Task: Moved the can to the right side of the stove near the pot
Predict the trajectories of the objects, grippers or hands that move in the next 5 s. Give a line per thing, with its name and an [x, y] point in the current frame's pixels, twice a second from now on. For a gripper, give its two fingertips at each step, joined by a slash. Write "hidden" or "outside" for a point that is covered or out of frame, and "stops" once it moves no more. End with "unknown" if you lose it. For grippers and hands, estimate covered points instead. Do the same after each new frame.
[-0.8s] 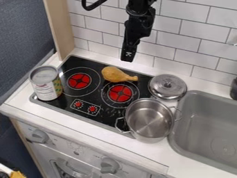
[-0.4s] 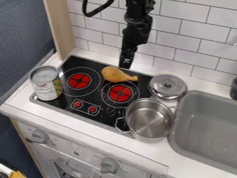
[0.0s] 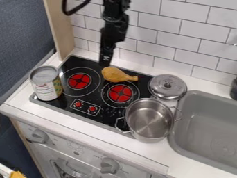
tin can: [46, 83] [46, 83] [46, 83] [46, 83] [46, 83] [49, 84] [62, 85] [84, 85] [100, 91] [116, 96] [122, 93]
black robot gripper: [104, 66]/[106, 63] [63, 62]/[65, 59] [26, 61]/[29, 58] [14, 71]/[18, 68] [15, 82]/[18, 79] [23, 89]/[26, 85] [39, 94]/[42, 90] [61, 94]/[64, 91] [77, 99]/[80, 96] [91, 102]/[94, 99] [99, 95]/[102, 91]

